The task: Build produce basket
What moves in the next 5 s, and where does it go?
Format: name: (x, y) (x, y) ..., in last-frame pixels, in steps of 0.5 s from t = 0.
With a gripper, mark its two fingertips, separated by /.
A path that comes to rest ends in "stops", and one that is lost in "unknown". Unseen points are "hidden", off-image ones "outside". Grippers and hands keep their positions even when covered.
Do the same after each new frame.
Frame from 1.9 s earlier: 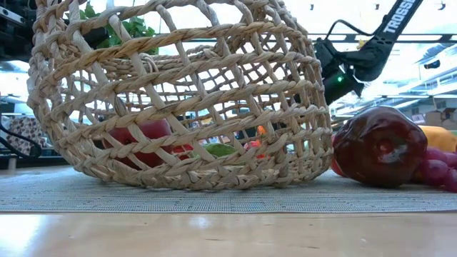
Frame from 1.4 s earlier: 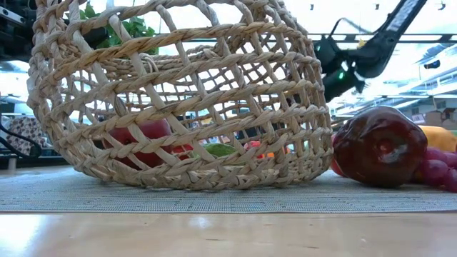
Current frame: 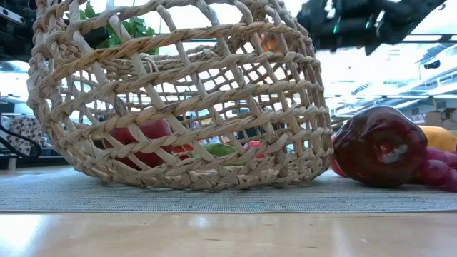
orange fruit: (272, 45) hidden hidden hidden hidden hidden hidden hidden hidden hidden (158, 1)

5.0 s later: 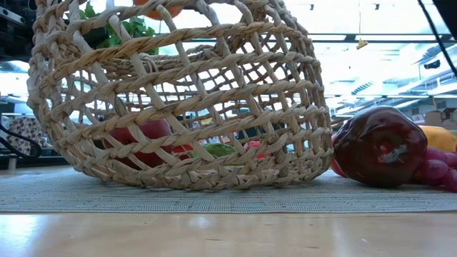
orange fruit: (158, 1) (154, 42) (156, 76) (162, 105) (168, 133) (170, 145) stops
black robot gripper: outside (145, 60)/(150, 71) outside outside outside (205, 20)/(218, 19) (218, 32)/(235, 31) (233, 57)/(255, 57) (241, 86)/(268, 86) (241, 113)/(272, 113) (241, 138)/(277, 139)

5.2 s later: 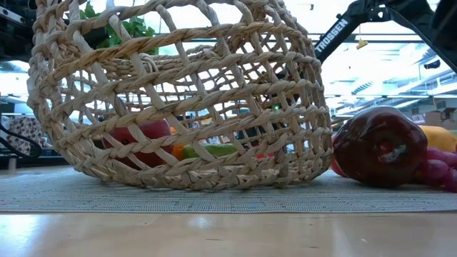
bright red pomegranate: (261, 152) (274, 151) (278, 150) hidden hidden hidden hidden hidden hidden hidden hidden
black robot gripper: (241, 146)/(279, 148) (250, 148)/(277, 148) (256, 148)/(278, 148) outside outside outside outside outside outside outside outside

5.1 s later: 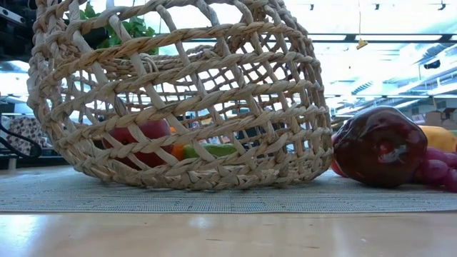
bright red pomegranate: hidden hidden (168, 8) (152, 59) (172, 86) (199, 114) (230, 124) (261, 133) (273, 137) stops
black robot gripper: outside outside (174, 9)/(161, 0) (151, 52)/(134, 41) (162, 66)/(140, 61) (186, 62)/(165, 58) (227, 67)/(228, 60) (268, 72)/(291, 62) (322, 81)/(353, 62) (336, 95)/(391, 86) (335, 125)/(394, 143)

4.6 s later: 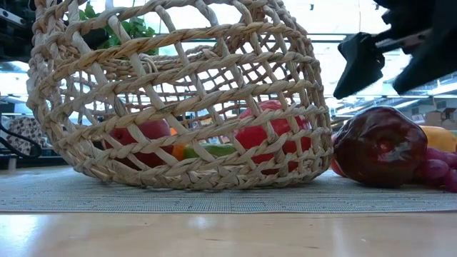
dark red apple: (380, 147) (382, 148) (383, 147) (378, 121) (365, 57) (327, 9) (314, 0) (300, 0) (287, 0) hidden hidden
black robot gripper: (336, 98)/(397, 92) (334, 131)/(393, 156) (335, 134)/(385, 155) (333, 110)/(373, 126) (330, 46)/(359, 53) outside outside outside outside outside outside

